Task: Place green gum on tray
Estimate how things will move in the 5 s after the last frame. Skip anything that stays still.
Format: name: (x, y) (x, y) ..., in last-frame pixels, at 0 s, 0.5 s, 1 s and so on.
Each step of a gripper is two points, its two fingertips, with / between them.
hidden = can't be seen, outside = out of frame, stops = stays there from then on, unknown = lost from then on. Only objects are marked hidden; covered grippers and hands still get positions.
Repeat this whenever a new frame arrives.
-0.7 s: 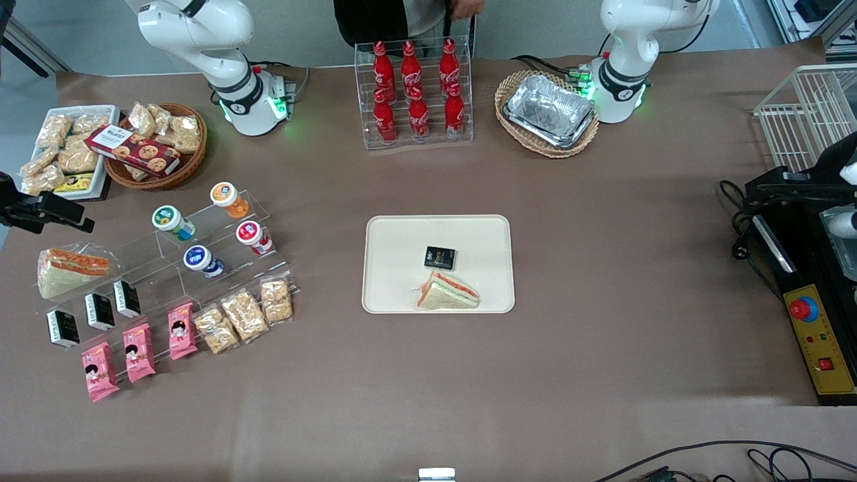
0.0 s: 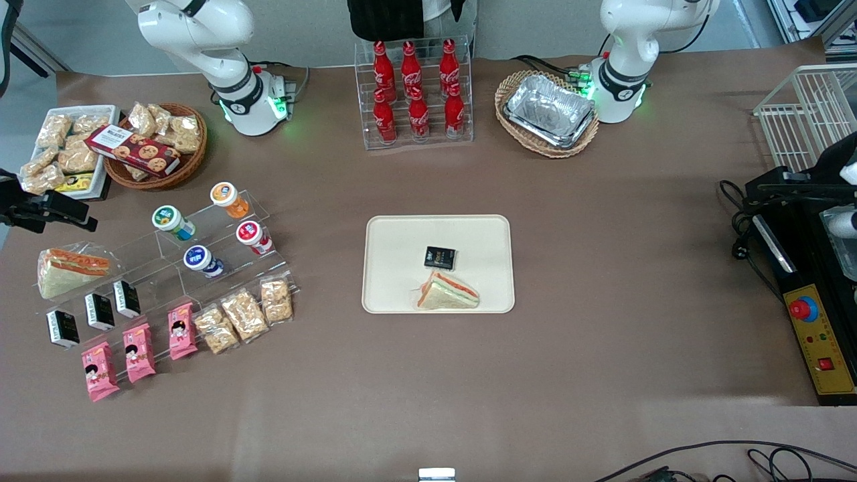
green gum bottle: (173, 222) (173, 222) (173, 222) (173, 222) (173, 222) (173, 222) (201, 213) (239, 200) (282, 197) (333, 216) (385, 234)
gripper: (48, 227)/(95, 226) (79, 199)/(123, 197) (99, 179)/(141, 177) (120, 197)/(160, 196) (146, 217)/(182, 218) (157, 220)/(181, 220) (151, 219)/(174, 219) (137, 191)/(164, 192) (294, 189)/(320, 194) (379, 228)/(400, 233) (387, 231)/(411, 237)

